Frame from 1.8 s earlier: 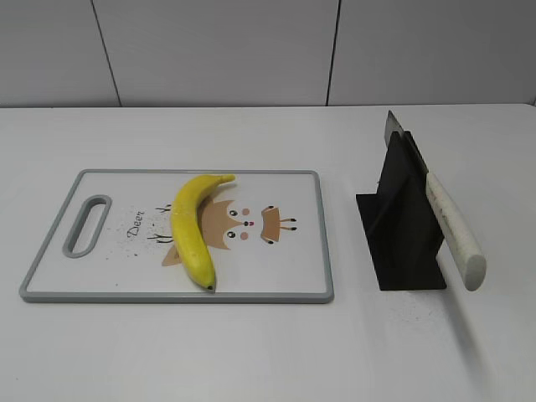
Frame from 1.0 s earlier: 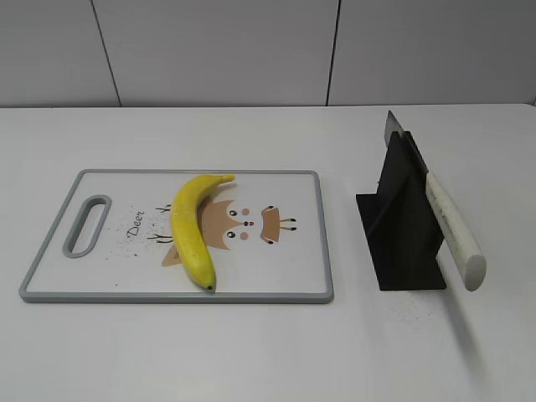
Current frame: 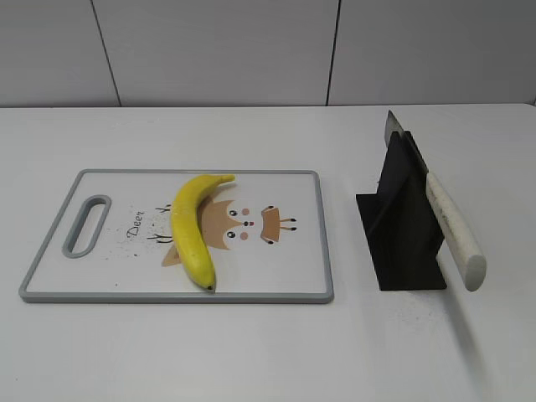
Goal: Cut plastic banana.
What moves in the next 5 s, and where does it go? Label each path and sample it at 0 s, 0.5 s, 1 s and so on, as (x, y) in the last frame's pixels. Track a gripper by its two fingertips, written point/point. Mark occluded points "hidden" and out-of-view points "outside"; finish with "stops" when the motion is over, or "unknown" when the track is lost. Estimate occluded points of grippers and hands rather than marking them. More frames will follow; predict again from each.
white-handled knife: (436, 198) (436, 198) (436, 198) (436, 198) (436, 198) (437, 198) (438, 196) (448, 169) (412, 103) (358, 99) (308, 102)
robot's right gripper: outside outside (523, 188)/outside (444, 221)/(500, 218) (426, 254)/(479, 250) (432, 255)/(466, 252) (435, 262)/(453, 262) (443, 227)/(462, 227) (425, 128)/(439, 124) (388, 104)/(393, 93) (365, 120)/(366, 109)

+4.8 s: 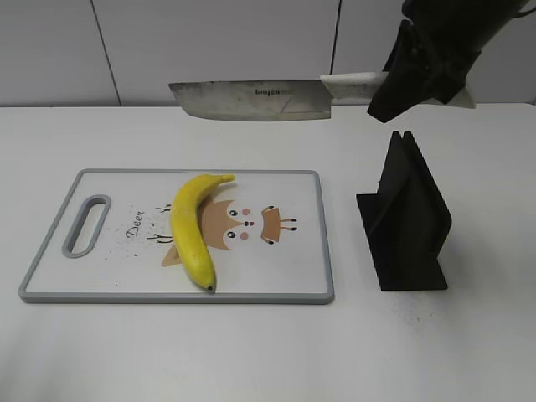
white-handled knife: (322, 95) (279, 116) (237, 136) (220, 144) (221, 144) (221, 150) (222, 169) (234, 188) (240, 198) stops
robot's left gripper: outside (10, 52)/(24, 104) (100, 124)/(99, 167) (123, 156)/(122, 183) (123, 164)/(123, 165) (126, 162)/(126, 162) (134, 177)/(134, 177) (148, 199)/(148, 199) (158, 213)/(158, 213) (161, 219)/(161, 219) (161, 219)/(161, 220)
robot's right gripper: (375, 120)/(377, 109) (316, 132)/(316, 122) (277, 152)/(276, 142) (277, 150)/(275, 139) (272, 149)/(271, 138) (287, 162)/(287, 151) (292, 184)/(292, 173) (297, 205)/(297, 195) (301, 220)/(300, 210) stops

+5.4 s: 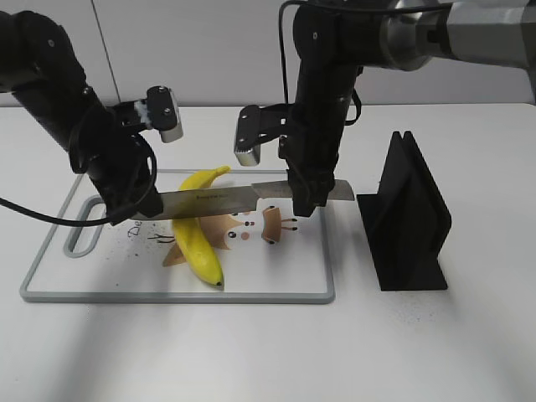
white-handled knife: (240, 198) (239, 195) (232, 165) (230, 148) (246, 138) (253, 68) (315, 8) (418, 42) (469, 110) (464, 131) (458, 152)
robot's left gripper: (161, 220)/(161, 220) (160, 213)/(160, 214) (144, 175)/(144, 175) (142, 142)/(145, 162) (115, 71)/(130, 119) (41, 16)/(80, 58) outside outside outside stops
robot's right gripper: (299, 218)/(298, 208) (298, 215)/(297, 204) (295, 184)/(295, 173) (294, 173)/(294, 162) (289, 165)/(291, 155) (293, 102)/(299, 92) (312, 22)/(328, 19) (438, 66)/(459, 64) (469, 158)/(491, 156) (458, 181)/(478, 180) (455, 183)/(475, 182)

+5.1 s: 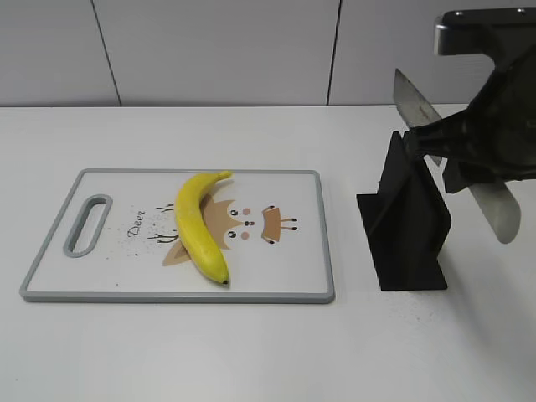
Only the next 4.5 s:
white-handled knife: (457, 156) (443, 168) (435, 184) (434, 192) stops
robot's right gripper: (453, 187)/(473, 186) (437, 199)/(456, 198) (431, 216)/(449, 214) (406, 216)/(471, 209) (415, 196)/(480, 182) outside outside outside stops

